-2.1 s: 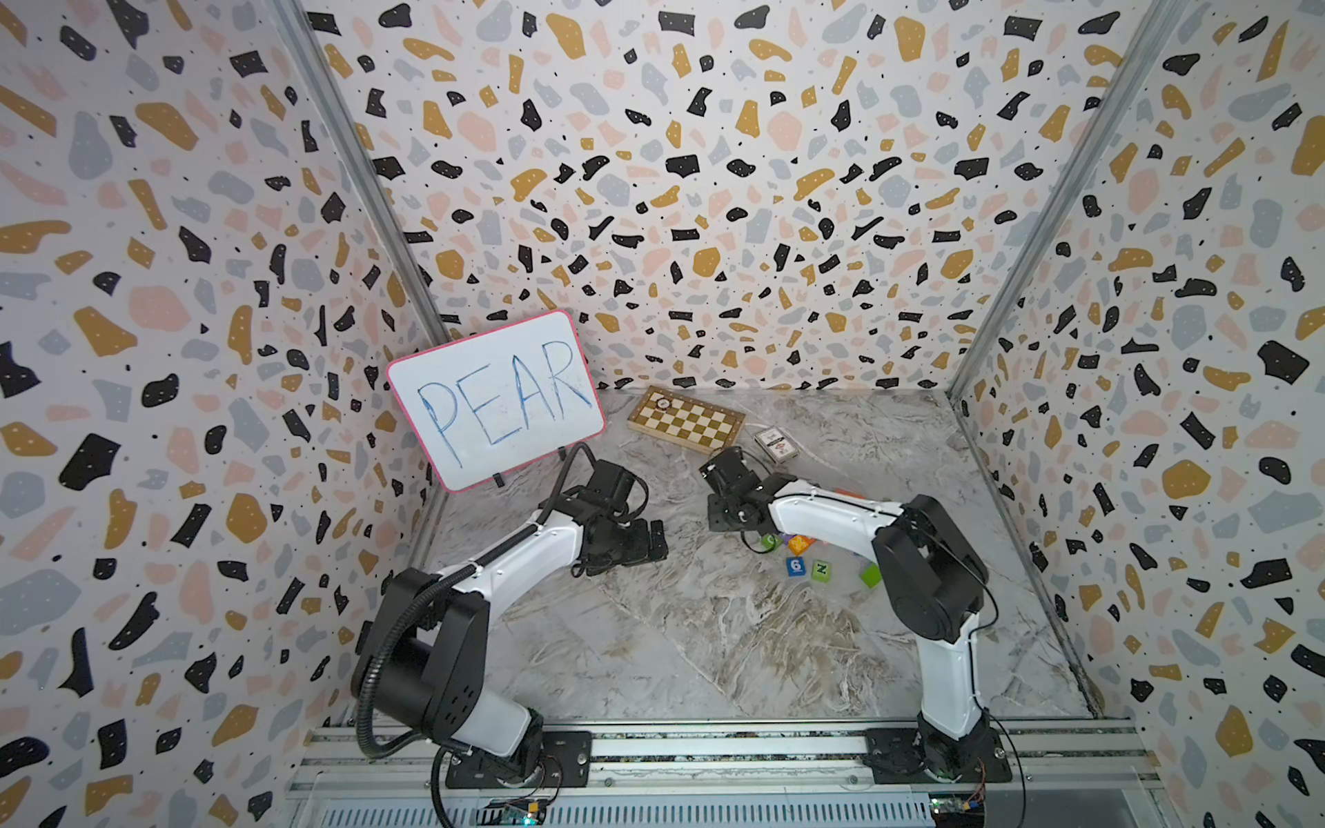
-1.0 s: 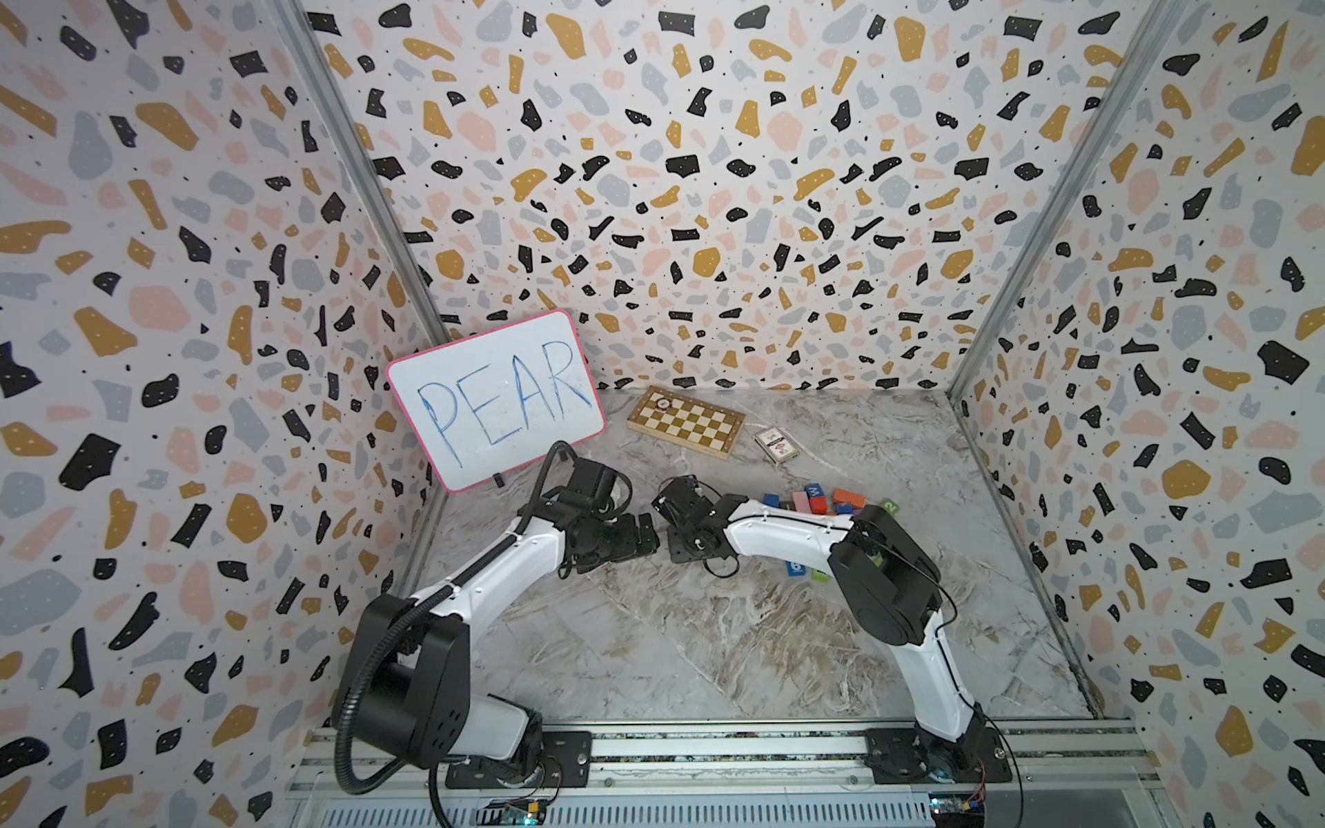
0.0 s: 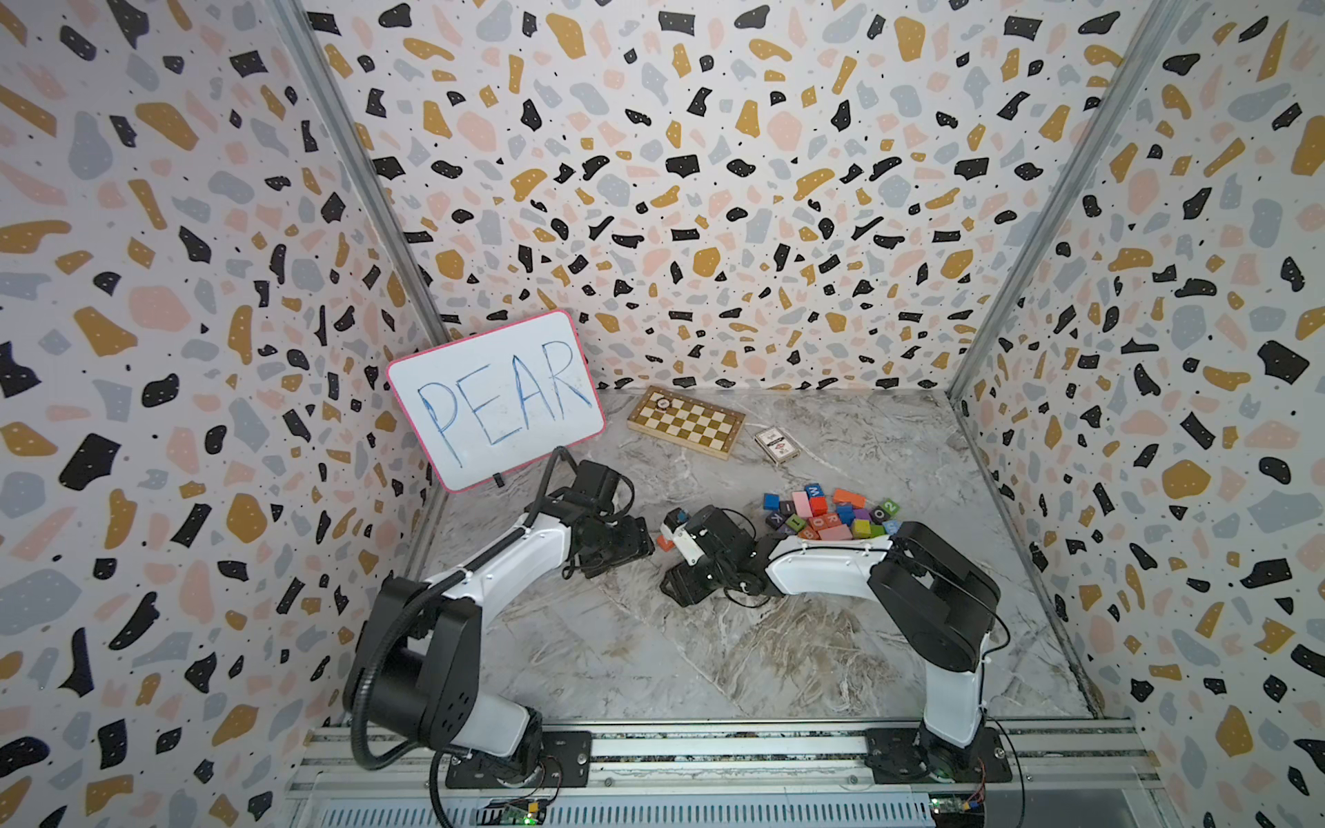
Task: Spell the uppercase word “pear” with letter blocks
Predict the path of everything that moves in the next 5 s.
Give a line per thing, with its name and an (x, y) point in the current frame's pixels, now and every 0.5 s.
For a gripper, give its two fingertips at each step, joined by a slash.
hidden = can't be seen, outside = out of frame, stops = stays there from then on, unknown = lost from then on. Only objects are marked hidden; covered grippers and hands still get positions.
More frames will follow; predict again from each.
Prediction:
left gripper: (652, 551)/(644, 522) (681, 540)/(675, 515) (685, 540)/(638, 549) (682, 540)/(638, 545) (670, 544)/(643, 546) (664, 544)/(643, 546) (658, 535)/(638, 537) (640, 514)/(619, 516) stops
right gripper: (681, 604)/(662, 582) (708, 607)/(685, 584) (716, 600)/(694, 580) (716, 600)/(692, 580) (716, 600)/(692, 580) (716, 600)/(691, 580) (713, 601)/(688, 580) stops

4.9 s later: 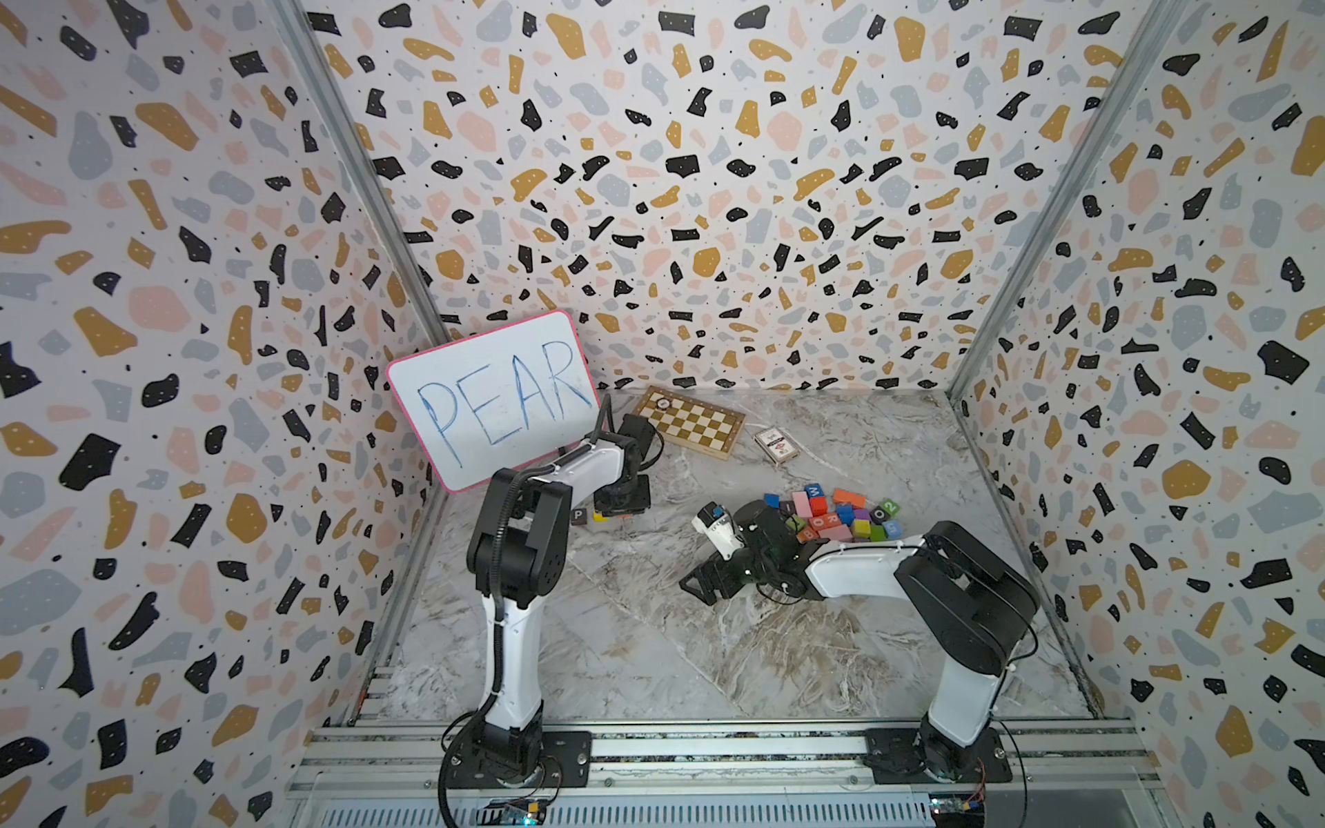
left gripper: (633, 509)/(613, 511) (636, 509)/(611, 511) (644, 491)/(609, 495) (677, 518)/(673, 491) (710, 536)/(712, 501) (720, 538)/(722, 503) stops
right gripper: (708, 604)/(679, 584) (708, 604)/(679, 584) (708, 604)/(681, 584) (776, 546)/(771, 514) (817, 538)/(815, 507) (827, 535)/(825, 505) stops

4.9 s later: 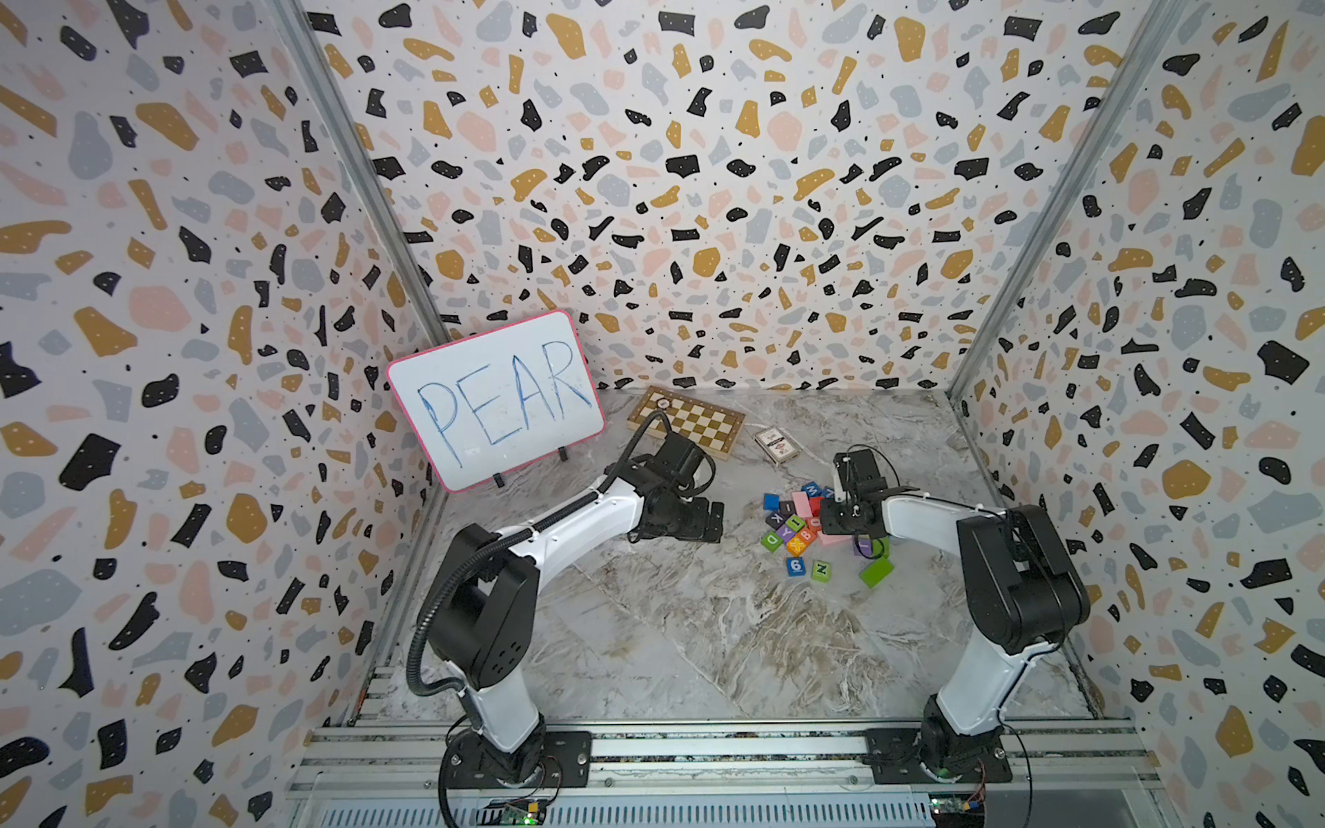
left gripper: (720, 540)/(723, 505) (718, 542)/(720, 507) (701, 530)/(699, 496) (675, 524)/(669, 491) (652, 526)/(643, 493) (652, 532)/(640, 500) (660, 536)/(645, 507) (665, 536)/(650, 506) (668, 536)/(654, 505) (672, 540)/(658, 509) (687, 544)/(682, 515)
right gripper: (824, 530)/(824, 511) (826, 530)/(826, 511) (795, 534)/(788, 518) (750, 544)/(739, 529) (709, 549)/(696, 535) (706, 540)/(693, 521) (716, 560)/(707, 530) (712, 565)/(704, 537) (705, 558)/(697, 536) (704, 560)/(696, 536) (724, 591)/(710, 565)

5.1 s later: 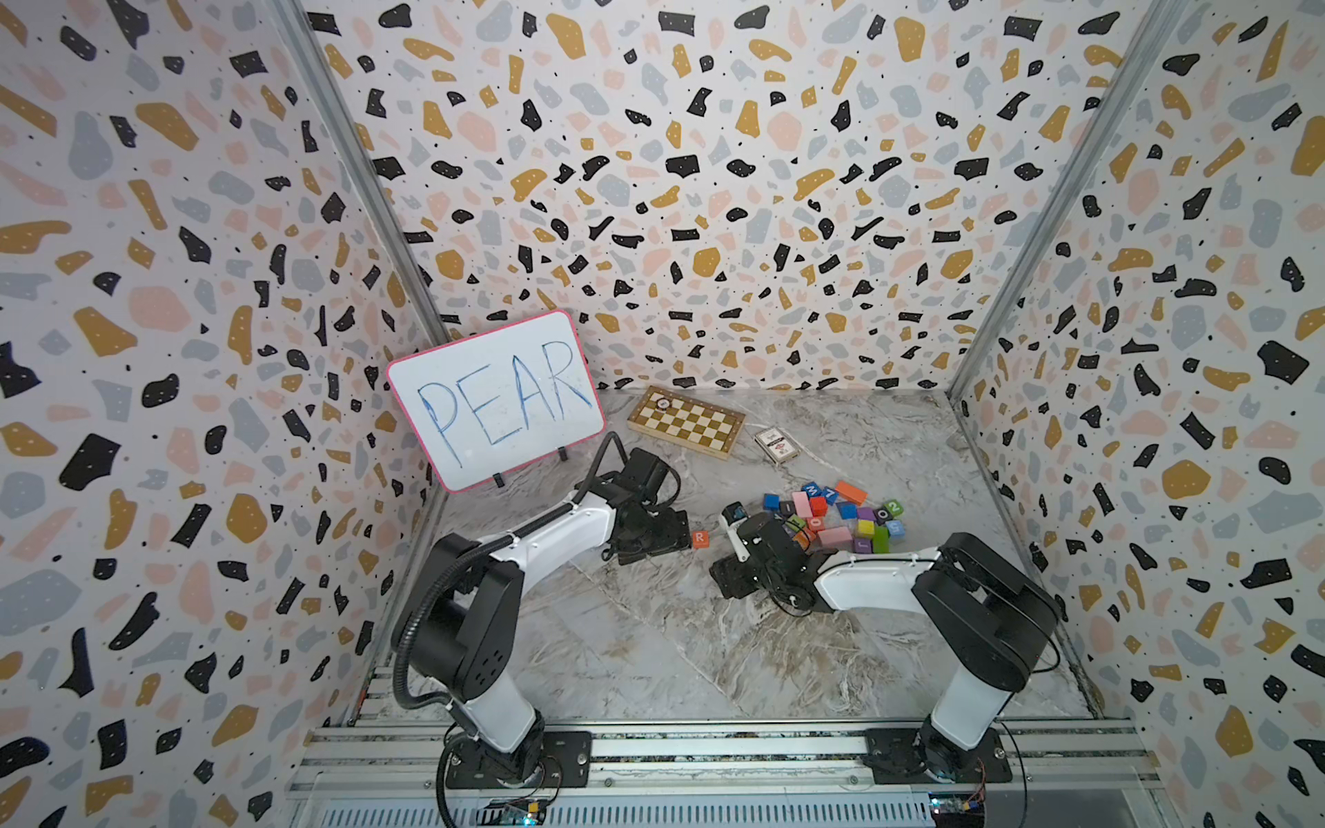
red-orange letter R block: (700, 540) (700, 540) (700, 540) (696, 542) (694, 542) (677, 530) (655, 510) (643, 504) stops
left gripper: (689, 544)/(685, 515) (706, 534)/(667, 542) (715, 538)/(674, 541) (710, 540)/(680, 542) (705, 540)/(683, 542) (687, 528)/(667, 530) (665, 508)/(645, 510) (653, 500)/(633, 502) stops
right gripper: (727, 596)/(712, 569) (733, 621)/(716, 590) (741, 623)/(723, 585) (743, 623)/(725, 584) (740, 618)/(721, 580) (721, 609)/(704, 571) (702, 598)/(684, 562) stops

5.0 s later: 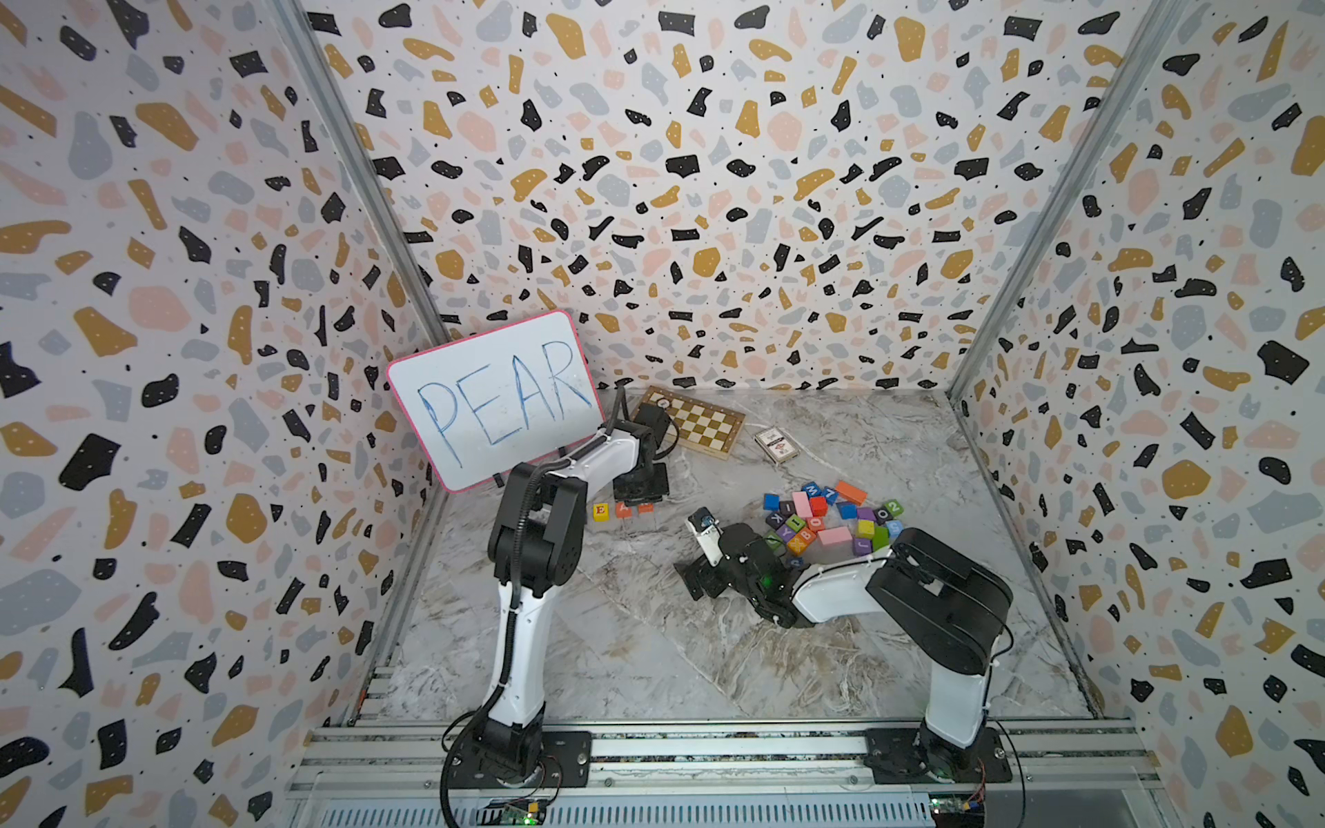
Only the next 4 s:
left gripper: (656, 499)/(629, 503) (656, 499)/(629, 503) (656, 499)/(629, 503) (657, 499)/(629, 503) (658, 499)/(629, 503) (656, 499)/(627, 503) (656, 496)/(624, 499) (636, 522)/(620, 505) (602, 555)/(604, 522)
right gripper: (696, 598)/(675, 563) (696, 598)/(675, 563) (696, 598)/(675, 563) (696, 598)/(675, 563) (696, 598)/(675, 563) (696, 598)/(675, 563) (724, 576)/(708, 540) (792, 555)/(783, 520) (853, 556)/(849, 523)

